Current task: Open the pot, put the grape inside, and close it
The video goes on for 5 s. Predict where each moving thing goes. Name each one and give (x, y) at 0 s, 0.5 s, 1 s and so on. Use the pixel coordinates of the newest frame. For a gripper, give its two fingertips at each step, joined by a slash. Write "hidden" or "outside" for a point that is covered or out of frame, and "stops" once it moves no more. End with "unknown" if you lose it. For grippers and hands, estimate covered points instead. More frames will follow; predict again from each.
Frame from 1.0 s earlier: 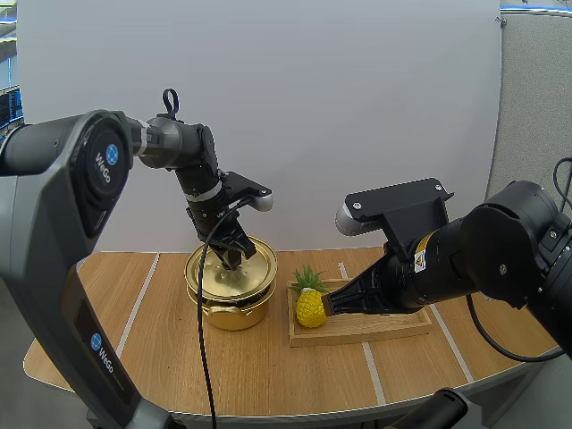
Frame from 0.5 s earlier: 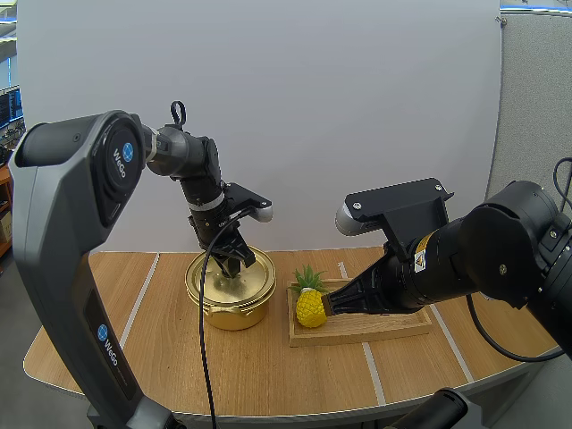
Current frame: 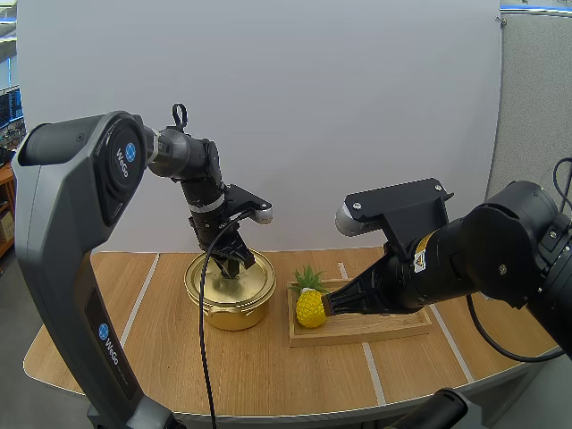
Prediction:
left gripper: (234, 277)/(226, 273) (234, 277)/(227, 273) (235, 278)/(227, 273) (235, 278)/(228, 274) (238, 282)/(227, 275) (245, 279)/(221, 262) (234, 234)/(220, 223) (213, 168)/(204, 163) (187, 114)/(180, 110) (181, 171)/(177, 168) (194, 241)/(191, 238)
right gripper: (327, 307)/(324, 303) (327, 307)/(324, 303) (327, 307)/(324, 303) (327, 307)/(324, 303) (327, 307)/(324, 303) (327, 307)/(324, 303) (327, 307)/(324, 303) (327, 307)/(324, 303) (327, 307)/(324, 303) (339, 291)/(336, 287) (357, 265)/(354, 261)

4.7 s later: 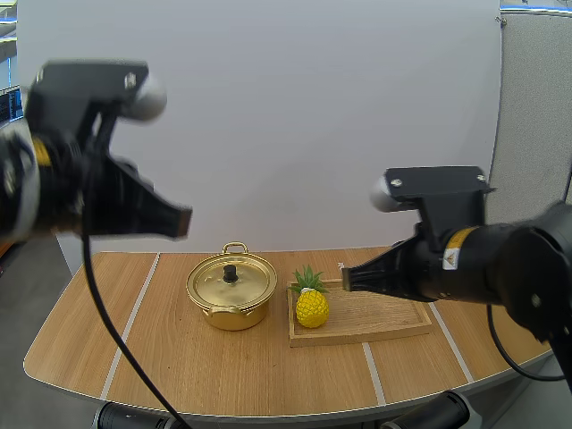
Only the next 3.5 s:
left gripper: (185, 223)/(181, 221) (201, 252)/(198, 249) (208, 271)/(207, 267) (204, 275)/(202, 271) (199, 279)/(198, 275) (214, 327)/(214, 322) (219, 352)/(220, 347) (220, 355)/(221, 349)
right gripper: (347, 281)/(344, 277) (365, 255)/(361, 251) (371, 249)/(368, 244) (360, 272)/(357, 268) (349, 296)/(346, 291) (340, 335)/(339, 331) (339, 353)/(337, 348) (339, 353)/(337, 348)

